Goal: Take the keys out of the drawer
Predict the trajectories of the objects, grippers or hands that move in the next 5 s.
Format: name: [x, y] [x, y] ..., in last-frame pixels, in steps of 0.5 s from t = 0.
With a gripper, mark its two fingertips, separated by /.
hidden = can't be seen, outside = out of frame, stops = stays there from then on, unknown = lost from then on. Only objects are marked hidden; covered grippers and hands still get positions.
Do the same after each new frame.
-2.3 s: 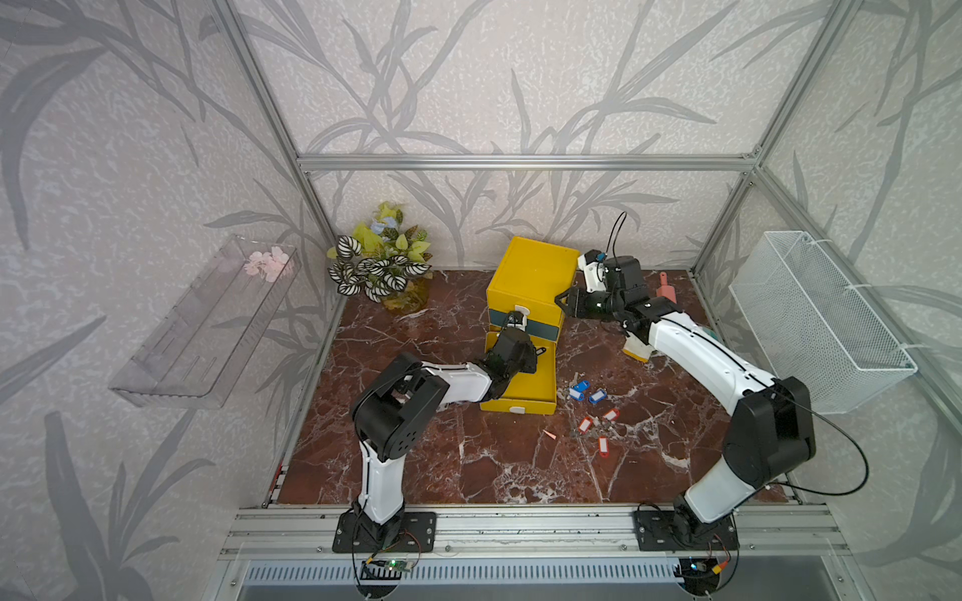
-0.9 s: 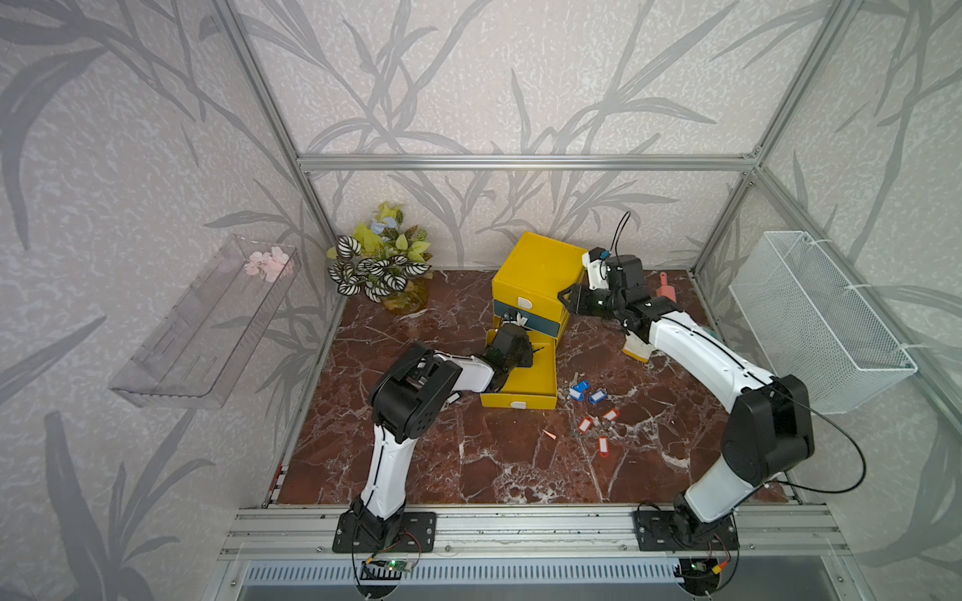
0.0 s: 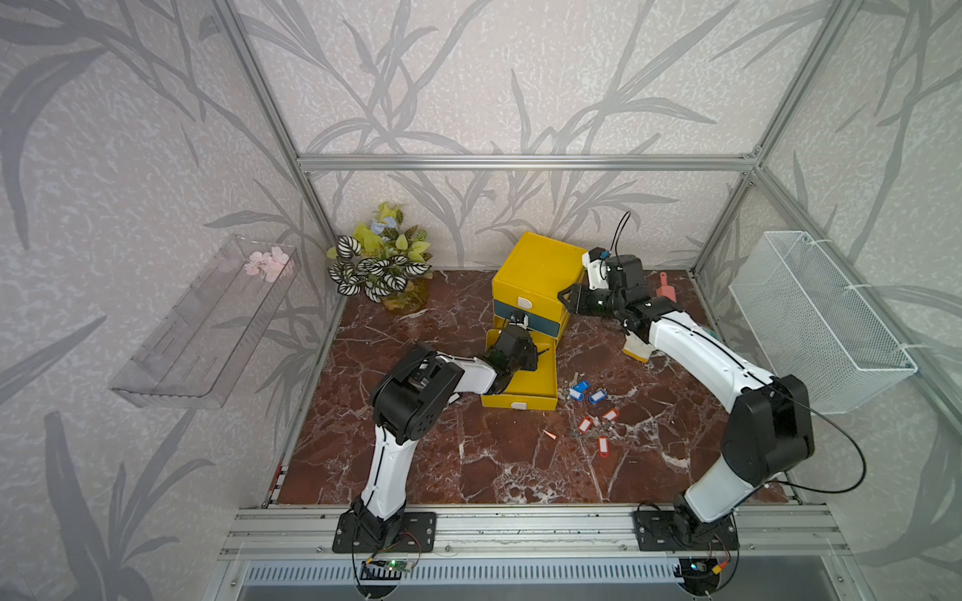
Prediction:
robot's left gripper: [529, 348]/[535, 348] [533, 350]/[538, 350] [537, 351]/[542, 352] [540, 351]/[540, 351] [541, 344]/[546, 345] [534, 353]/[542, 352] [534, 353]/[542, 353] [539, 351]/[545, 351] [544, 350]/[548, 350] [547, 353]/[551, 353] [551, 355]/[551, 355]

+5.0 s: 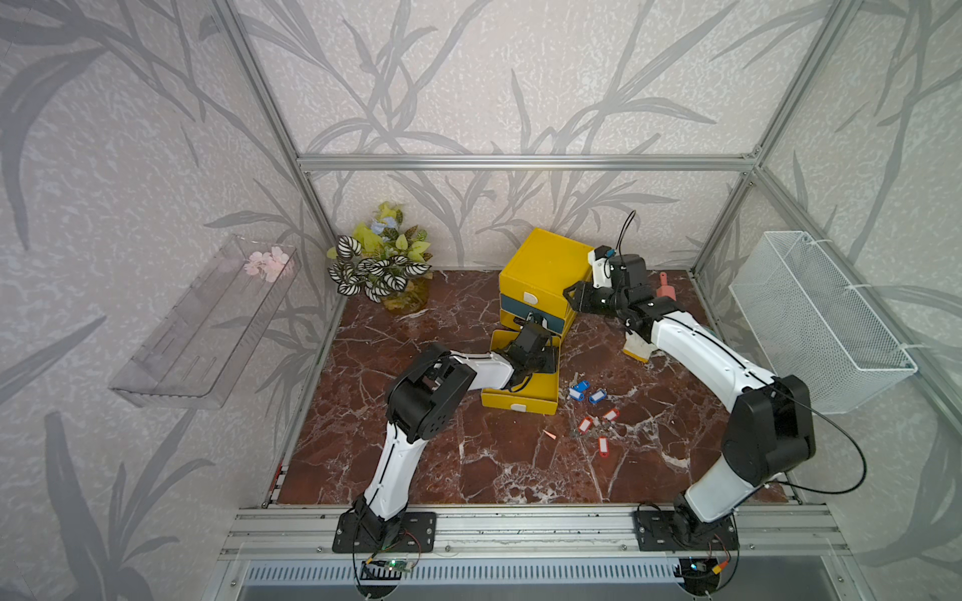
black key: hidden hidden hidden [488, 359] [448, 380] [448, 380] hidden hidden hidden hidden hidden
yellow drawer: [522, 374] [522, 374] [522, 374] [520, 376] [516, 380] [516, 380] [518, 379] [520, 370] [522, 364] [527, 353] [535, 337]
robot's left gripper: [551, 355]/[551, 355] [547, 347]/[547, 347] [534, 347]/[534, 347] [470, 358]/[470, 358] [425, 403]/[437, 398] [452, 416]/[459, 413] [484, 418]/[490, 415] [492, 409]/[499, 406] [491, 398]/[497, 395] [489, 379]/[495, 376] [505, 352]/[511, 350]

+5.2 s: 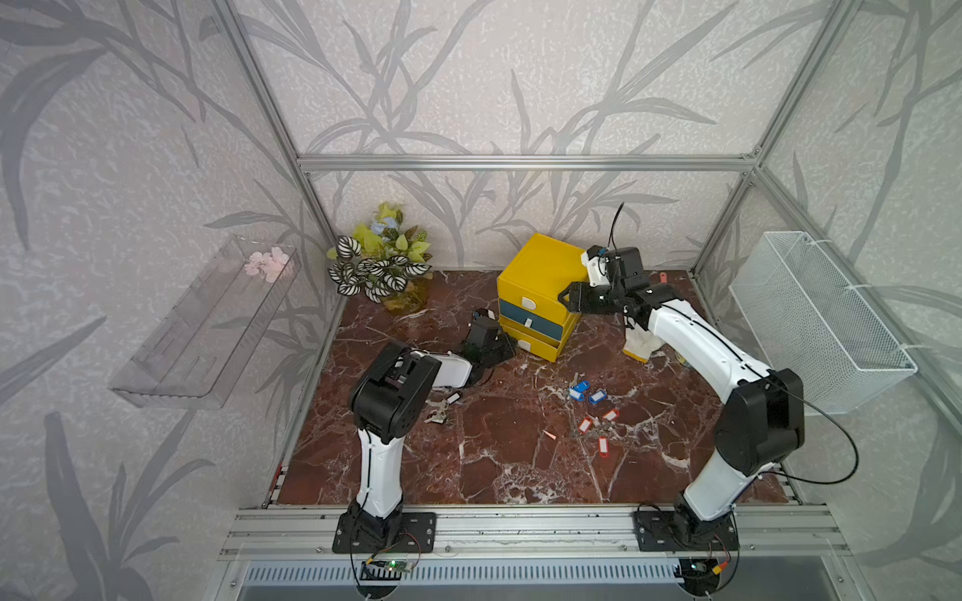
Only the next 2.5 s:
robot's left gripper: [510, 344]/[517, 341] [513, 336]/[521, 333] [446, 323]/[464, 320] [378, 354]/[400, 350] [379, 355]/[415, 351] unknown
robot's right gripper: [558, 298]/[575, 300] [560, 296]/[577, 299] [605, 319]/[628, 320] [628, 357]/[651, 356] [620, 345]/[658, 343] unknown

